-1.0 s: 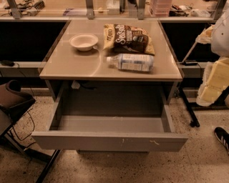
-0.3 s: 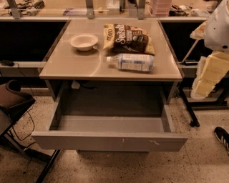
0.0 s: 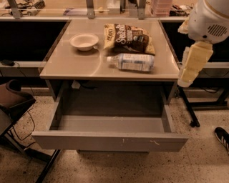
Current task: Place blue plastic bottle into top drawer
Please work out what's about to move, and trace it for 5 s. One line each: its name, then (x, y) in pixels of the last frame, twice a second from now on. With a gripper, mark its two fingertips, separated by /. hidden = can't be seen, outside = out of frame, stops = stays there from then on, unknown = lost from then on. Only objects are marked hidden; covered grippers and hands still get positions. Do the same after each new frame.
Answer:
blue plastic bottle: (132, 63) (132, 63) (132, 63) (132, 63) (132, 63) (132, 63) (132, 63) (132, 63) (132, 64) (136, 66) (138, 69)
robot gripper: (184, 85)/(181, 75) (162, 71)/(160, 62) (151, 68)/(150, 58) (146, 70)/(145, 60) (141, 72)/(140, 61) (134, 75)/(133, 61) (131, 76)/(130, 60) (129, 73)/(128, 60) (128, 71)/(127, 61) (132, 72)/(131, 62) (132, 75)/(131, 64)

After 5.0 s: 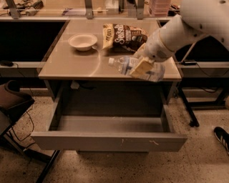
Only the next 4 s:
blue plastic bottle: (138, 69) (125, 90) (118, 99) (116, 105) (114, 111) (115, 115) (116, 116) (116, 115) (116, 114)
robot gripper: (132, 75)/(131, 64) (120, 97)/(120, 84) (114, 106)/(112, 93) (112, 112)/(110, 99) (109, 118)/(108, 105) (110, 122)/(109, 109) (110, 123)/(109, 110) (110, 121)/(109, 109) (110, 120)/(110, 108)

